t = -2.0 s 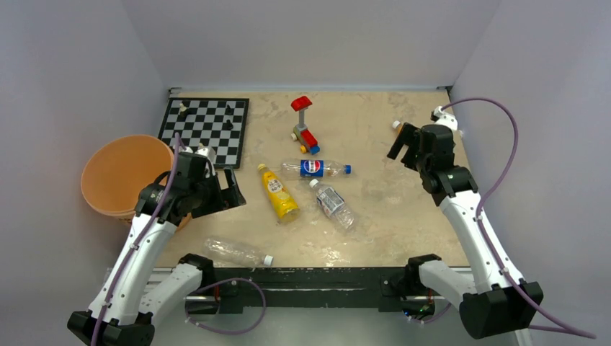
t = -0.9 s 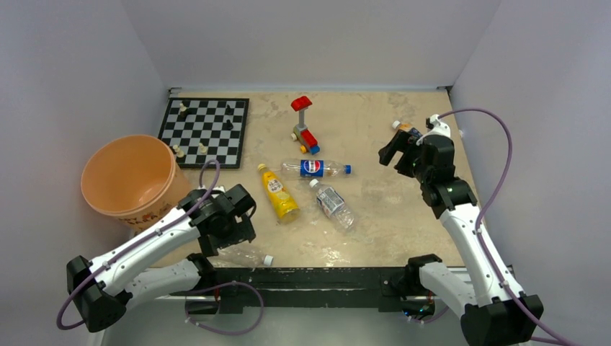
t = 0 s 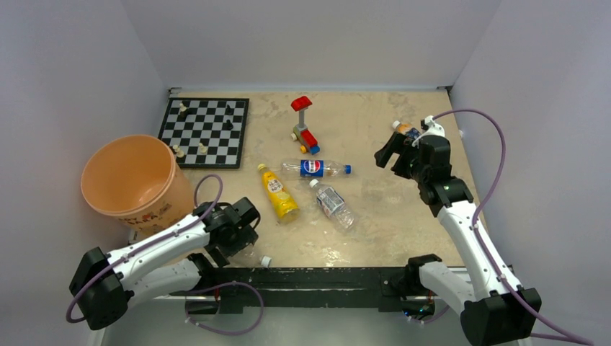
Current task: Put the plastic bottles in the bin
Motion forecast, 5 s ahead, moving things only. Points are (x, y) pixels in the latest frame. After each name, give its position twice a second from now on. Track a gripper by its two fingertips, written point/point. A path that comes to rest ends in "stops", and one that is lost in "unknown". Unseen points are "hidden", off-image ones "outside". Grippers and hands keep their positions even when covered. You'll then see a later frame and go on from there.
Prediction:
clear unlabelled bottle: (237, 251) (249, 212) (204, 171) (109, 147) (113, 117) (126, 153) hidden (154, 184) (154, 184) (154, 184) hidden
yellow juice bottle: (278, 193) (278, 193) (278, 193) (278, 193) (278, 193) (278, 193) (278, 193) (278, 193) (269, 189) (222, 173) (86, 142)
robot's left gripper: (229, 262)/(251, 244) (247, 230)/(260, 224) (210, 168)/(227, 166) (110, 161)/(131, 152) (113, 134)/(132, 126) (116, 167)/(147, 152) (169, 164)/(206, 155) (259, 198)/(288, 192) (271, 204)/(294, 197) (238, 181)/(252, 177) (114, 169)/(130, 156)

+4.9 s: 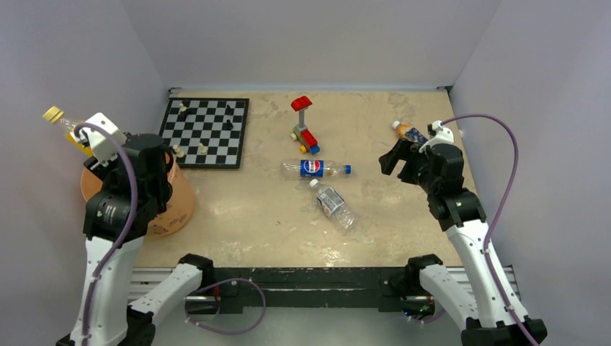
yellow juice bottle: (81, 139) (117, 163) (128, 175) (135, 182) (135, 182) (135, 182) (135, 182) hidden hidden hidden (124, 186)
clear water bottle with label: (333, 205) (333, 205) (333, 205) (333, 205) (333, 205) (329, 208) (285, 199) (162, 148) (142, 144) hidden hidden
robot's left gripper: (115, 168)/(131, 155) (112, 175)/(143, 152) (191, 155)/(226, 145) (289, 188)/(318, 180) (311, 197)/(337, 186) (313, 204)/(335, 195) (281, 204)/(293, 199) (139, 140)/(156, 132) (115, 142)/(131, 134) (117, 156)/(152, 138) (208, 134)/(243, 129)

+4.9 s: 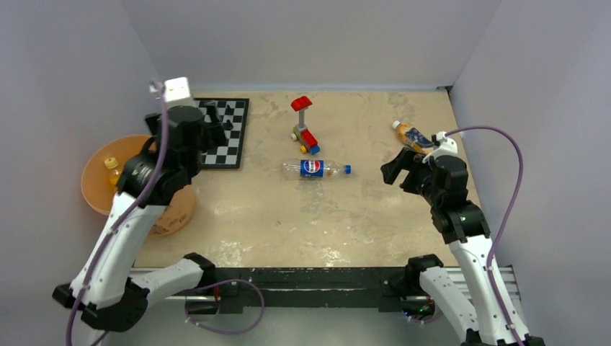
Pepsi bottle: (315, 168) (315, 168) (315, 168) (313, 171) (302, 185) (201, 154) (125, 130) hidden (133, 203) stops
robot's left gripper: (180, 133)/(216, 125) (277, 161)/(306, 158) (284, 182)/(304, 164) (300, 179)/(315, 158) (298, 182)/(303, 175) (207, 142)/(219, 135) (100, 136)/(114, 127) (81, 148)/(114, 126) (159, 126)/(195, 112) (251, 163)/(282, 158) (245, 178)/(275, 173)
robot's right gripper: (383, 166)/(409, 173) (386, 167)/(413, 174) (384, 167)/(411, 175) (386, 167)/(413, 174) (387, 167)/(414, 173) (385, 165)/(411, 172) (383, 164)/(409, 171) (383, 167)/(409, 173) (381, 166)/(407, 173) (394, 152)/(420, 165) (404, 128)/(432, 124)

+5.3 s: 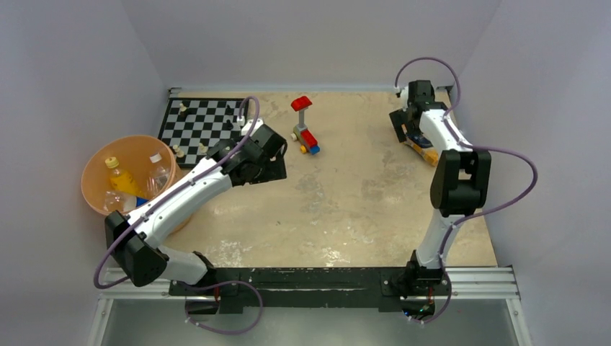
orange drink bottle with dark blue label: (418, 142) (418, 141) (415, 134) (351, 139) (332, 166) (328, 169) (324, 170) (300, 164) (219, 137) hidden hidden
robot's left gripper: (248, 178)/(278, 173) (257, 180)/(286, 179) (259, 175)/(288, 173) (261, 149)/(288, 140) (290, 143)/(314, 135) (302, 143)/(321, 138) (310, 140)/(323, 136) (302, 140)/(311, 138) (166, 106)/(179, 102) (105, 127)/(118, 120) (116, 124)/(128, 118)
robot's right gripper: (406, 139)/(430, 129) (409, 149)/(430, 138) (411, 136)/(423, 133) (342, 147)/(351, 140) (322, 173)/(330, 165) (320, 173)/(328, 164) (317, 176)/(325, 167) (311, 172)/(328, 153) (349, 155)/(374, 130) (350, 156)/(378, 136) (354, 161)/(382, 141)

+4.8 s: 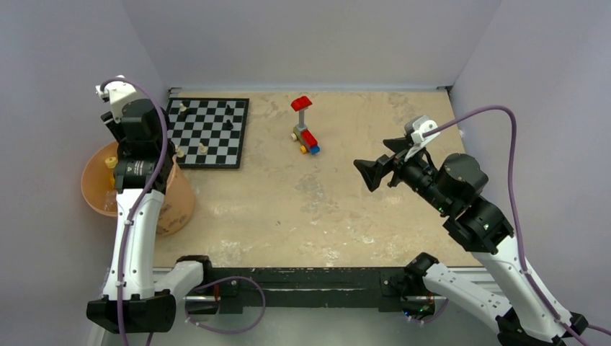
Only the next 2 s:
yellow juice bottle: (124, 183) (124, 183) hidden hidden (130, 201)
orange drink bottle with dark blue label: hidden (134, 157) (144, 176) hidden hidden
robot's left gripper: (120, 131)/(132, 124) (115, 123)/(126, 117) (106, 140)/(140, 121) (158, 133)/(194, 124) (198, 174)/(230, 169)
robot's right gripper: (354, 159)/(382, 140) (353, 163)/(381, 143) (352, 163)/(379, 143) (352, 143)/(383, 137) (357, 148)/(388, 150)

